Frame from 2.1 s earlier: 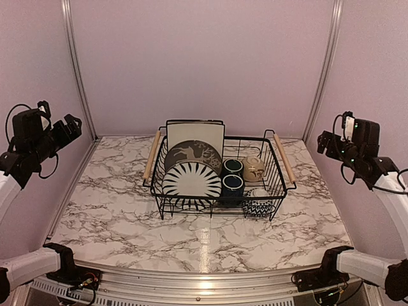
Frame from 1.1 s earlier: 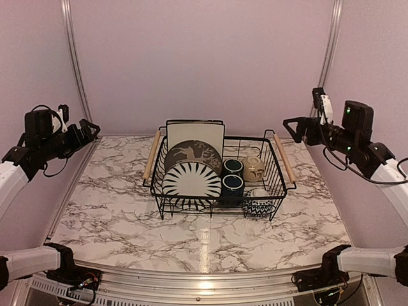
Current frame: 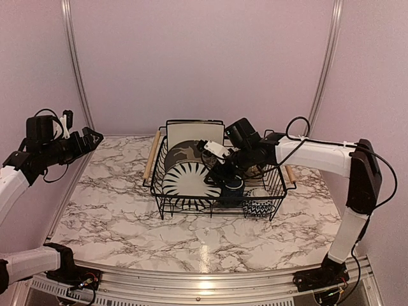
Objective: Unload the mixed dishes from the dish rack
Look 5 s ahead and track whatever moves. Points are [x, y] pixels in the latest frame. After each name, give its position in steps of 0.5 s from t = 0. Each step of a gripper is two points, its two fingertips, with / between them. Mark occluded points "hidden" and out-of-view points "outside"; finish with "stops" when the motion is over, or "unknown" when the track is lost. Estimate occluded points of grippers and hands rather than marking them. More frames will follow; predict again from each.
white plate with dark radial stripes: [192, 186] [192, 186] [190, 187] [190, 183] [196, 164] [209, 141] [204, 129] [199, 132] [195, 133] [187, 137] [127, 122]
robot's left gripper: [85, 147]/[102, 137] [84, 147]/[102, 137] [81, 147]/[100, 138] [81, 148]/[99, 139] [82, 148]/[100, 138] [105, 139]/[114, 125] [159, 145]/[165, 131] [179, 146]/[182, 137] [182, 139]/[183, 137] [175, 142]/[176, 140] [111, 124]/[112, 122]
robot's right gripper: [205, 182]/[215, 168] [201, 184]/[206, 175] [202, 180]/[202, 179] [202, 179]/[203, 177] [207, 161]/[208, 159] [228, 140]/[229, 141] [222, 133]/[222, 134] [217, 136]/[217, 137] [215, 138]/[215, 140] [215, 129]/[216, 140] [224, 136]/[236, 141]

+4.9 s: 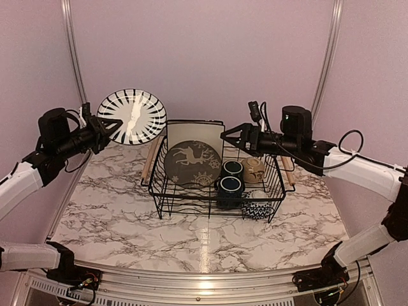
white plate with dark radial stripes: [132, 117] [105, 146] [109, 159] [114, 161] stops
robot's left gripper: [121, 125]/[121, 122] [97, 153]/[97, 150] [103, 165]/[103, 162] [109, 164]/[110, 162] [108, 167]/[111, 154] [100, 176]/[108, 158] [93, 171]/[104, 153] [95, 141]/[107, 125] [98, 110]/[106, 96] [103, 106]/[108, 92] [105, 105]/[110, 91]
robot's right gripper: [221, 135]/[232, 142] [235, 136]/[255, 137] [251, 138]/[276, 135] [263, 121]/[289, 117] [243, 125]/[265, 119] [226, 132]/[246, 125] [210, 149]/[226, 140] [202, 152]/[214, 141] [201, 158]/[206, 151] [201, 156]/[203, 151] [198, 158]/[199, 156]

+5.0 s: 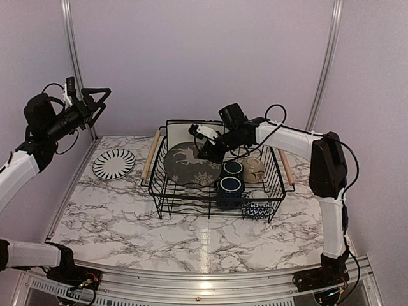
gray reindeer plate: [193, 164] [193, 165] [193, 154] [211, 143] [210, 124] [211, 125] [207, 125] [174, 129] [105, 134] [101, 147] [107, 155]
robot's left gripper: [104, 105]/[110, 91] [106, 105]/[111, 91] [111, 110]/[116, 95] [140, 126]/[148, 111] [179, 139]/[187, 126] [191, 136]/[195, 131] [193, 133]/[194, 131] [165, 130]/[165, 128] [92, 127]/[93, 125] [94, 158]/[94, 156] [103, 170]/[103, 168]
robot's right gripper: [198, 158]/[199, 156] [199, 158]/[199, 156] [202, 145]/[203, 144] [225, 139]/[226, 139] [225, 121]/[226, 122] [226, 124]/[226, 125] [226, 124]/[226, 126] [226, 115]/[229, 125] [229, 115]/[235, 124] [238, 108]/[248, 114] [239, 108]/[251, 114]

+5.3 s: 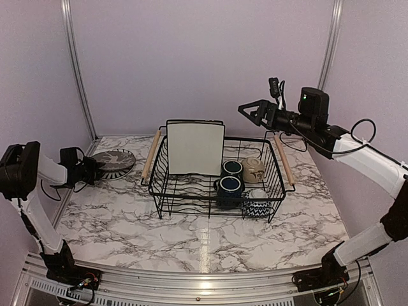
robot's left gripper: [104, 169]/[105, 163] [101, 175]/[105, 158] [95, 172]/[102, 154] [90, 178]/[100, 160] [93, 177]/[103, 159] [91, 146]/[102, 127] [121, 121]/[133, 107] [138, 136]/[153, 124] [138, 139]/[153, 125] [140, 143]/[155, 129] [142, 144]/[158, 130]
robot's right gripper: [239, 109]/[251, 114] [238, 111]/[249, 116] [237, 113]/[249, 118] [237, 114]/[249, 119] [238, 113]/[250, 118] [238, 122]/[253, 124] [227, 131]/[242, 131] [218, 146]/[230, 144] [212, 147]/[222, 144] [210, 147]/[216, 144] [204, 150]/[209, 146]

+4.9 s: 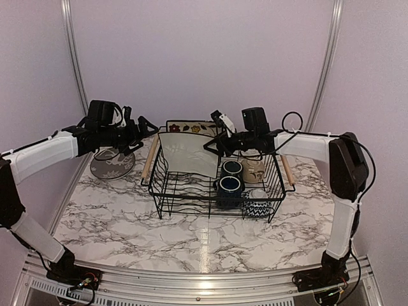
white square plate with black rim: [190, 154] [190, 154] [191, 152] [196, 150] [205, 148] [208, 138] [209, 131] [209, 131] [209, 132] [189, 122] [133, 119]
robot's left gripper: [142, 144]/[158, 130] [142, 144]/[158, 130] [141, 144]/[157, 130] [140, 142]/[155, 129] [139, 141]/[155, 127] [150, 135]/[162, 119] [172, 141]/[179, 127] [184, 137]/[186, 129] [185, 134]/[186, 131] [171, 130]/[171, 127] [105, 119]/[105, 116]
robot's right gripper: [204, 148]/[210, 143] [205, 146]/[206, 144] [206, 144]/[206, 143] [208, 138]/[209, 137] [214, 129]/[214, 129] [224, 119]/[225, 119] [229, 109]/[229, 110] [228, 112]/[228, 112] [228, 113]/[228, 113] [231, 101]/[231, 114] [243, 94]/[245, 106]

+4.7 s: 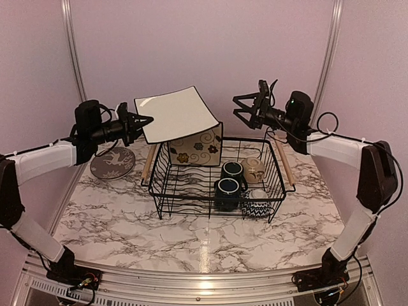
white square plate with black rim: [175, 115] [104, 122] [94, 181] [99, 194] [98, 197] [99, 198] [98, 199] [98, 202] [98, 205] [99, 208] [99, 208]
robot's left gripper: [153, 122]/[153, 119] [87, 132]/[87, 129] [80, 188]/[80, 185] [84, 199]/[85, 197] [79, 199]/[79, 197] [85, 207]/[85, 204] [84, 211]/[84, 205] [83, 216]/[84, 202] [83, 224]/[84, 204] [81, 231]/[84, 206] [72, 219]/[78, 193]
robot's right gripper: [235, 99]/[235, 111] [243, 96]/[245, 107] [242, 98]/[245, 108] [242, 99]/[245, 109] [242, 101]/[245, 111] [242, 102]/[245, 112] [242, 104]/[245, 114] [242, 104]/[245, 115] [242, 105]/[245, 115] [241, 104]/[246, 113] [241, 107]/[248, 116]

